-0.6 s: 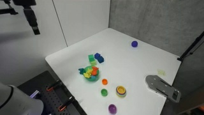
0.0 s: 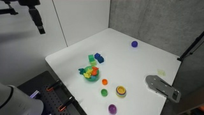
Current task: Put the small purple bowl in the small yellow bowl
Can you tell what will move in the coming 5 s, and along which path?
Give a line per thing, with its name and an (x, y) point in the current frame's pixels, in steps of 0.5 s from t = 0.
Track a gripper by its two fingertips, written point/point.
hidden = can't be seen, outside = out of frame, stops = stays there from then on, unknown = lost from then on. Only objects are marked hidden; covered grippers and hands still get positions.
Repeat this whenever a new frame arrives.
gripper: (42, 34)/(41, 30) (59, 37)/(57, 32) (77, 52)/(72, 44) (91, 70)/(85, 59) (95, 75)/(89, 64) (100, 83)/(94, 70) (111, 98)/(105, 83) (114, 109)/(108, 95) outside/(110, 104) outside/(110, 104) (116, 114)/(110, 102)

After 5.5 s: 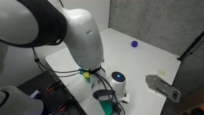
gripper: (114, 112)/(110, 104) (117, 104)/(113, 97) (121, 92)/(117, 85) (126, 90)/(121, 83) (126, 92)/(122, 86) (126, 94)/(122, 87) (125, 92)/(121, 86) (124, 91)/(120, 85) (125, 90)/(119, 81) (122, 84)/(116, 75) (114, 77)/(107, 69)

